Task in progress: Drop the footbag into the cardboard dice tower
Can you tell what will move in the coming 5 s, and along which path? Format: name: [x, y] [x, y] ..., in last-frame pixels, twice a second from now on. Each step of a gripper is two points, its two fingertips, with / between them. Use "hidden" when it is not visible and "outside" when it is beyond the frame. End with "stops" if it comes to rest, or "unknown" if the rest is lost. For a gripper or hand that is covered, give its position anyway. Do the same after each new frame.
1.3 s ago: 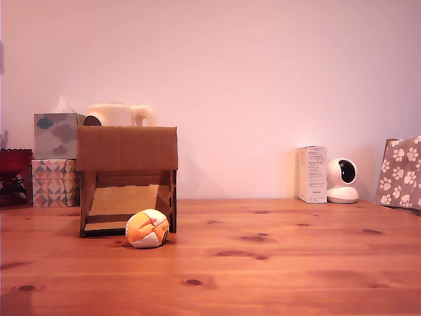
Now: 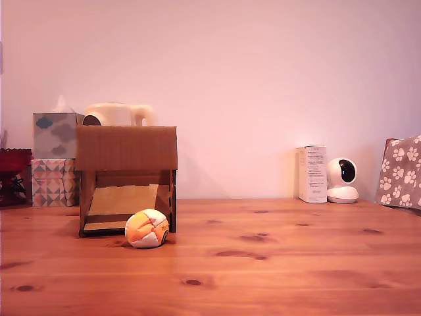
orange and white footbag: [147, 228] [147, 228] [147, 228] [147, 228] [147, 228] [147, 228] [147, 226] [152, 173] [134, 90] [118, 61] [130, 92]
black robot gripper: outside outside [63, 159]/[64, 154] [111, 167]/[91, 170] [157, 188]/[119, 192] [173, 221]/[130, 220] [162, 233]/[135, 230] [161, 177]/[145, 175] [144, 95]/[129, 94] [127, 68]/[112, 68] [137, 95]/[122, 96]

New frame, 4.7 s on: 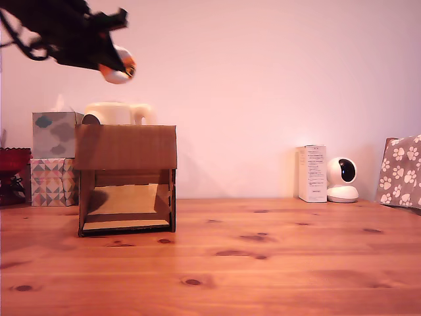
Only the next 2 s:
orange and white footbag: [117, 65] [138, 110] [129, 215] [129, 224] [129, 224]
black robot gripper: [125, 70]/[111, 71] [145, 111]/[130, 112] [145, 91]/[128, 93] [128, 91]/[125, 92] [114, 95]/[111, 97]

